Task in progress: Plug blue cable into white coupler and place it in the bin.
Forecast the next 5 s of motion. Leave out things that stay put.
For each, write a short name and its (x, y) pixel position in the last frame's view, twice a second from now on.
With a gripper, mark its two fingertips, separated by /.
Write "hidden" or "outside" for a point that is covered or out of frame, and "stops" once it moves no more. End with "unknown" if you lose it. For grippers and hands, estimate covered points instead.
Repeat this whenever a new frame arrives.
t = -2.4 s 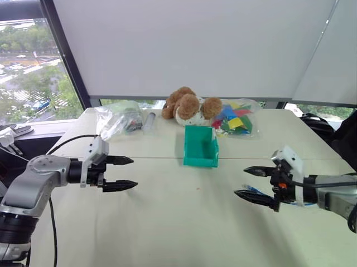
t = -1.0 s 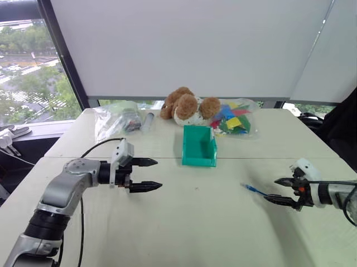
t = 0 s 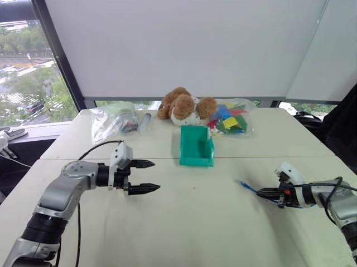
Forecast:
blue cable: (274, 199) (227, 203) (213, 206) (211, 206) (211, 206) (211, 208) (222, 164) (225, 151) (226, 149) (228, 144) (230, 135)
left gripper: (155, 164)/(160, 186) (157, 161)/(162, 184) (169, 176)/(172, 201) (180, 191)/(178, 216) (184, 196)/(182, 219) (181, 204)/(180, 212) (191, 169)/(191, 174) (194, 160)/(193, 164) (194, 159)/(193, 163) (195, 158)/(194, 162) (171, 152)/(177, 175)
right gripper: (257, 191)/(256, 194) (213, 202)/(212, 205) (198, 196)/(199, 210) (204, 186)/(204, 213) (207, 181)/(205, 210) (210, 179)/(205, 207) (204, 174)/(191, 184) (199, 167)/(189, 171) (195, 158)/(190, 161) (195, 155)/(192, 157) (194, 152)/(192, 155)

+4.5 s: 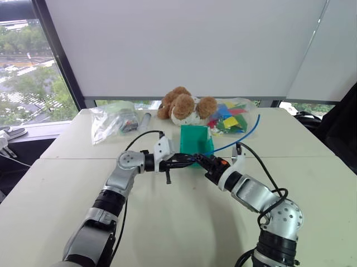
blue cable: (228, 144) (230, 135) (210, 130) (206, 129) (208, 130) (195, 152) (182, 174) (182, 172) (181, 171) (182, 170) (181, 174)
white coupler: hidden (124, 188) (124, 188) (124, 188) (139, 186) (167, 195) (191, 205) stops
left gripper: (195, 158)/(194, 162) (171, 152)/(177, 175) (128, 168)/(134, 187) (125, 178)/(129, 196) (141, 184)/(144, 193) (169, 194)/(171, 202) (194, 204)/(194, 212) stops
right gripper: (195, 155)/(192, 157) (194, 152)/(192, 155) (182, 161)/(181, 163) (179, 162)/(179, 165) (185, 165)/(185, 167) (186, 182)/(186, 184) (186, 199)/(186, 201) (186, 196)/(187, 198) (187, 193)/(187, 195) (187, 192)/(188, 195) (188, 195)/(188, 198)

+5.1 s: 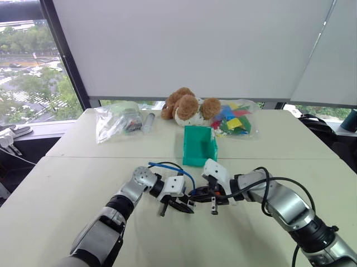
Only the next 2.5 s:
blue cable: (181, 175) (178, 180) (175, 183) (175, 183) (186, 119) (180, 122)
white coupler: (191, 205) (191, 205) (190, 207) (187, 208) (192, 156) hidden
left gripper: (193, 203)/(194, 212) (193, 204)/(194, 213) (193, 205)/(194, 214) (189, 196)/(187, 217) (169, 177)/(172, 199) (162, 169)/(169, 189)
right gripper: (188, 196)/(189, 199) (187, 199)/(187, 202) (186, 201)/(187, 203) (184, 201)/(185, 204) (191, 147)/(190, 149) (200, 136)/(192, 142)

